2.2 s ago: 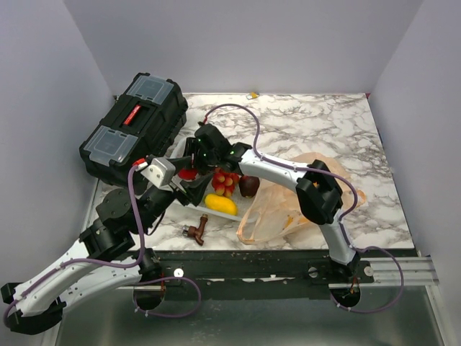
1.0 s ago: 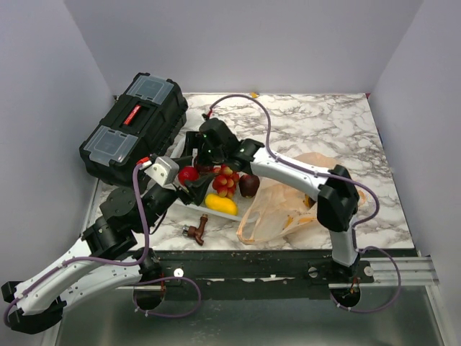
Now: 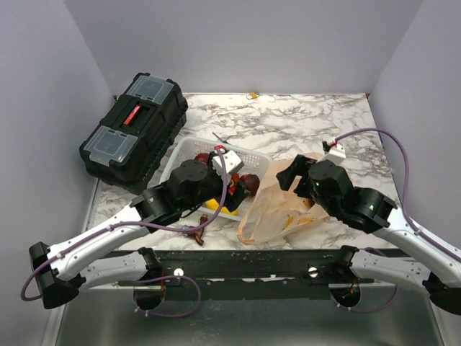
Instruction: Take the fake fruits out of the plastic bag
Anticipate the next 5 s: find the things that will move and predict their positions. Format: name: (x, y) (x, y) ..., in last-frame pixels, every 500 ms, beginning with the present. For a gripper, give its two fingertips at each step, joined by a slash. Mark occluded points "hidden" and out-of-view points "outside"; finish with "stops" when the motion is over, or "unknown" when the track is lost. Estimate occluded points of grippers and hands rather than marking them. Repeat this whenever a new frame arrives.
robot's left gripper: (234, 173)/(250, 192) (246, 186)/(260, 204) (260, 203)/(263, 207) (282, 194)/(282, 194) (267, 214)/(268, 215) (273, 216)/(273, 216) (274, 216)/(274, 216) (275, 217)/(275, 217) stops
robot's right gripper: (279, 174)/(299, 179) (288, 191)/(304, 197) (295, 189)/(310, 197) (298, 189)/(311, 197) (304, 185)/(318, 194) (297, 174)/(306, 178) (299, 171)/(315, 178) (298, 171)/(316, 179) (298, 169)/(311, 174) (297, 168)/(310, 173) (297, 177)/(310, 182)

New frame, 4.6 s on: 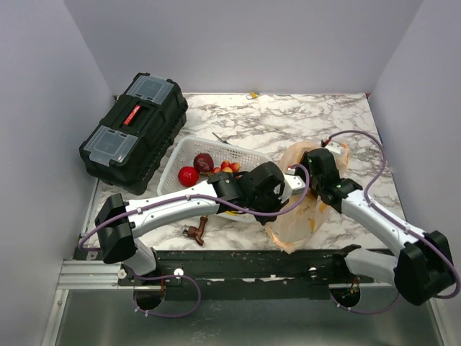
orange fake mango: hidden hidden (305, 165) (283, 167) (247, 171) (238, 188) (238, 197) (236, 195) (241, 198) stops
robot's left gripper: (276, 220)/(276, 220) (275, 218)/(275, 219) (266, 202)/(275, 217) (244, 177)/(258, 195) (231, 165)/(248, 182) (223, 161)/(243, 178) (224, 161)/(243, 178) (225, 162)/(245, 179) (226, 162)/(245, 179) (224, 162)/(244, 179) (238, 169)/(256, 188)
robot's right gripper: (297, 171)/(310, 176) (298, 176)/(311, 181) (301, 168)/(313, 173) (285, 159)/(296, 164) (242, 172)/(254, 174) (226, 196)/(239, 196) (227, 199)/(240, 199) (230, 197)/(243, 196) (228, 194)/(247, 194) (233, 179)/(254, 179) (274, 165)/(297, 169)

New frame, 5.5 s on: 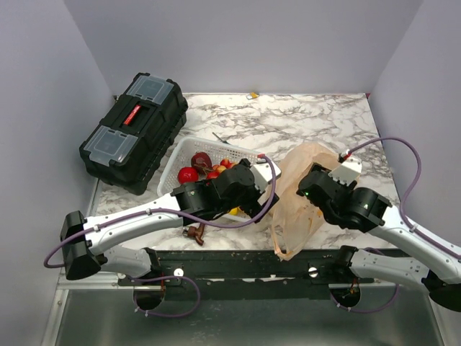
translucent orange plastic bag: (308, 193) (308, 193) (310, 194) (318, 197) (325, 202) (324, 201) (322, 200) (321, 200) (318, 198) stops
robot's left gripper: (252, 183)/(270, 206) (262, 198)/(271, 211) (270, 213)/(270, 213) (272, 218)/(272, 218) (272, 216)/(280, 231) (278, 217)/(291, 241) (283, 217)/(299, 237) (292, 223)/(300, 228) (285, 219)/(285, 219) (284, 223)/(284, 223) (285, 224)/(285, 224)
robot's right gripper: (304, 182)/(325, 192) (310, 185)/(329, 196) (303, 184)/(309, 187) (316, 185)/(323, 191) (308, 178)/(324, 193) (307, 176)/(323, 190) (310, 176)/(327, 189) (311, 174)/(328, 186) (316, 177)/(331, 189) (321, 180)/(339, 196) (322, 181)/(331, 188)

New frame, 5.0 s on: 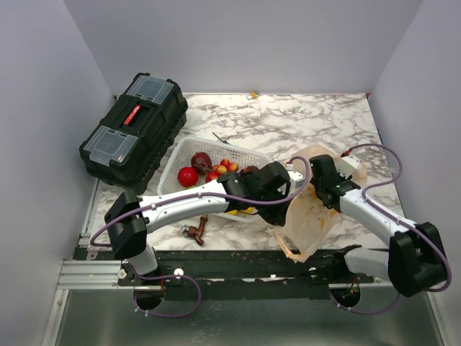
dark round fake fruit: hidden (318, 183) (315, 174) (294, 164) (254, 173) hidden hidden hidden hidden hidden hidden
robot's left gripper: (285, 224)/(285, 224) (283, 224)/(283, 225) (278, 214)/(286, 223) (265, 191)/(279, 210) (254, 178)/(271, 198) (250, 173)/(267, 193) (250, 174)/(268, 194) (256, 179)/(274, 199) (278, 202)/(292, 221) (280, 216)/(290, 229) (280, 225)/(283, 227)
robot's right gripper: (320, 178)/(331, 186) (313, 179)/(324, 187) (311, 171)/(322, 177) (291, 160)/(301, 165) (244, 173)/(255, 174) (226, 191)/(238, 191) (225, 186)/(242, 187) (249, 163)/(270, 165) (300, 165)/(318, 172) (312, 183)/(328, 193) (315, 186)/(328, 195)

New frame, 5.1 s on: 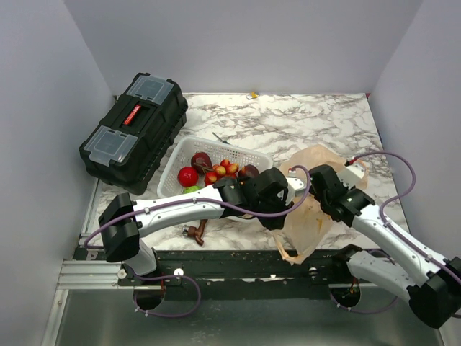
translucent orange plastic bag: (316, 197) (315, 197) (313, 195) (314, 193) stops
yellow fake lemon: hidden hidden hidden hidden hidden hidden hidden hidden hidden (325, 172) (331, 158)
robot's right gripper: (316, 186)/(328, 195) (308, 172)/(319, 181) (309, 167)/(323, 179) (312, 162)/(328, 178) (314, 161)/(329, 178) (311, 156)/(326, 172) (316, 151)/(329, 168) (317, 157)/(326, 167) (314, 162)/(324, 172) (311, 176)/(322, 186) (328, 155)/(340, 164)

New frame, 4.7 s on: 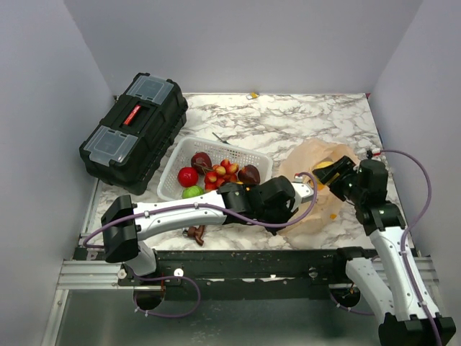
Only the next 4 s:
yellow fake lemon: (325, 172) (333, 151) (307, 145) (246, 161) hidden hidden (251, 184) stops
robot's left gripper: (285, 228)/(285, 228) (279, 215)/(287, 227) (264, 190)/(279, 210) (249, 179)/(266, 198) (247, 175)/(266, 194) (248, 175)/(266, 195) (239, 167)/(260, 188) (187, 149)/(217, 168) (110, 142)/(143, 153)
robot's right gripper: (316, 172)/(327, 182) (326, 151)/(338, 160) (301, 145)/(313, 153) (238, 169)/(254, 170) (238, 177)/(254, 178) (235, 182)/(255, 183) (237, 172)/(259, 174) (278, 148)/(302, 152) (323, 142)/(346, 144)

